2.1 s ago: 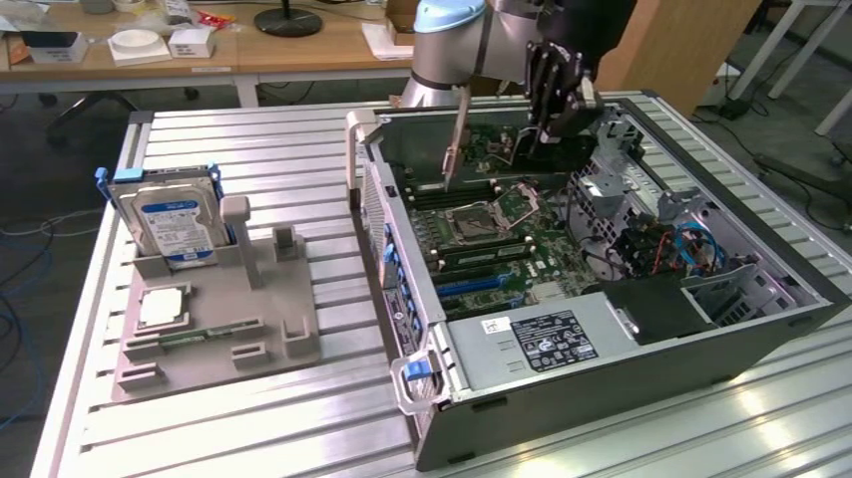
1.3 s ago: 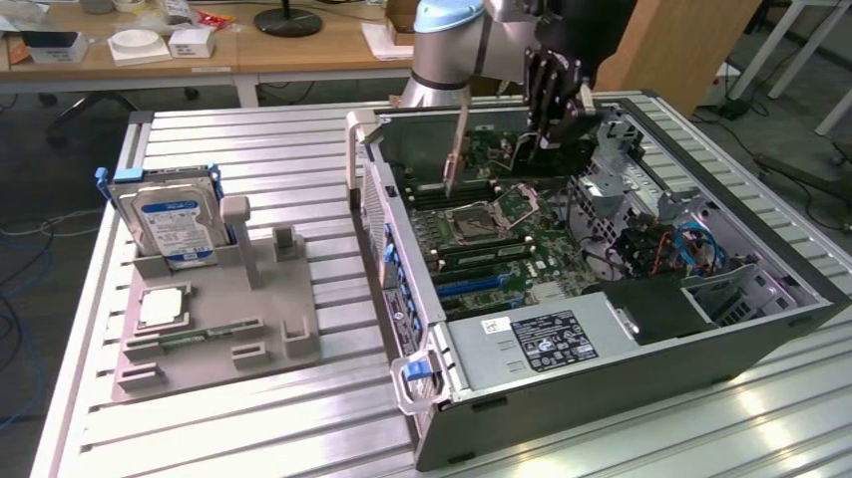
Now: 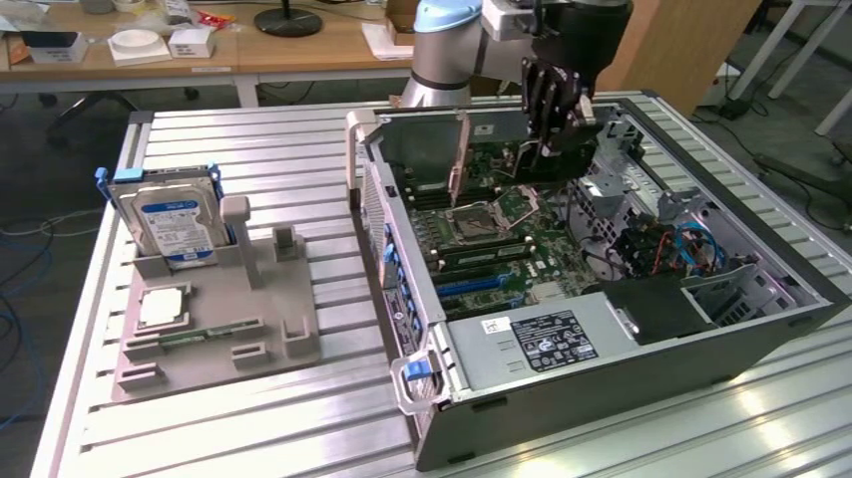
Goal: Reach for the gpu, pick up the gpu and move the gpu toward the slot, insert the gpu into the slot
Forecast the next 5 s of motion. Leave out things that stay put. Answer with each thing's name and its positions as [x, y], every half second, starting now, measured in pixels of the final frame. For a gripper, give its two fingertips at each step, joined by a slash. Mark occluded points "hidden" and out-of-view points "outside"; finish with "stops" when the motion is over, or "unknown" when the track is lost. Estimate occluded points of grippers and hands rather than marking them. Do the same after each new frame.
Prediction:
graphics card: [519, 162] [516, 168] [512, 174] [510, 180] [507, 186] [504, 191] [501, 194] [500, 198] [501, 203] [500, 209] [497, 214]
gripper: [533, 159]/[539, 169] [531, 165]/[537, 174] [528, 171]/[534, 180] [525, 177]/[530, 187] [522, 183]/[528, 192] [518, 188]/[523, 197] [513, 190]/[518, 200] [514, 194]/[519, 204] [517, 201]/[522, 211] [512, 205]/[518, 215] [510, 210]/[515, 220]

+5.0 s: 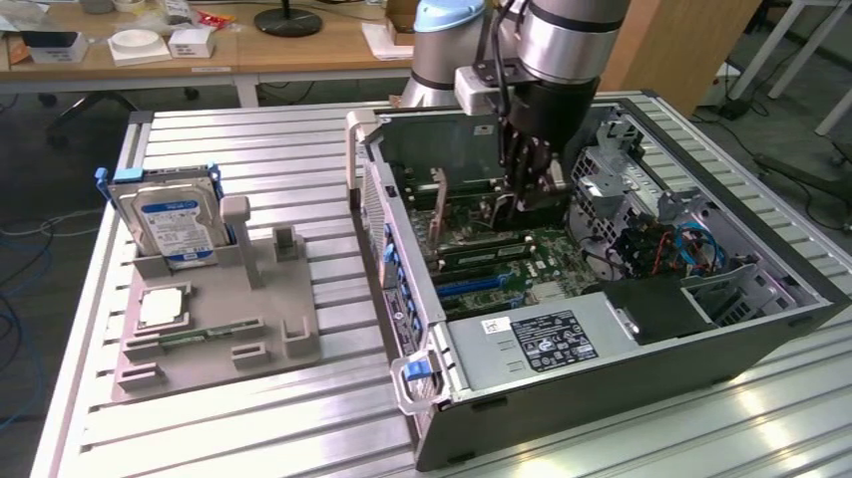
graphics card: [497, 214] [495, 219] [494, 224] [493, 230] [491, 235] [489, 239] [488, 243] [486, 247] [483, 250] [482, 252] [479, 255]
gripper: [510, 210]/[515, 220] [513, 217]/[518, 227] [508, 222]/[513, 232] [507, 227]/[511, 238] [503, 231]/[508, 241] [502, 235]/[507, 245] [502, 239]/[507, 250] [499, 244]/[504, 255] [495, 248]/[500, 259] stops

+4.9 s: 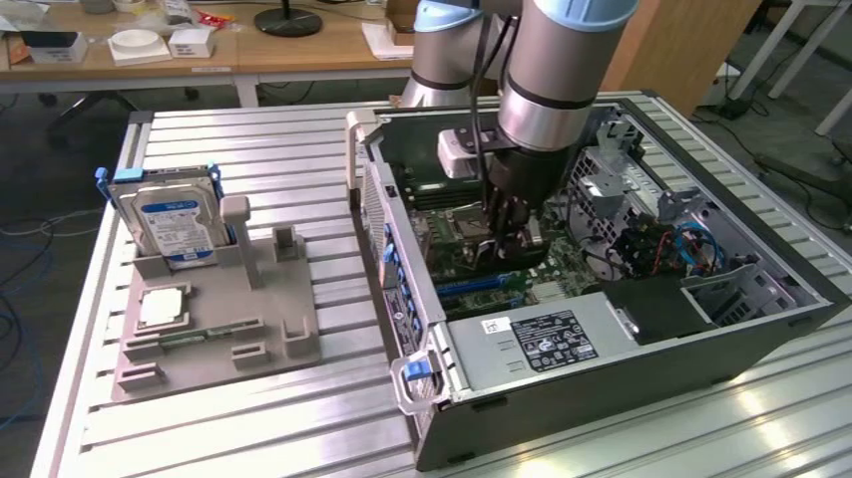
gripper: [493, 253]/[497, 263] [489, 255]/[494, 265] [487, 256]/[491, 266] [484, 257]/[488, 268] [480, 259]/[484, 270] [478, 261]/[482, 272] [477, 262]/[482, 272] [482, 261]/[486, 271] stops

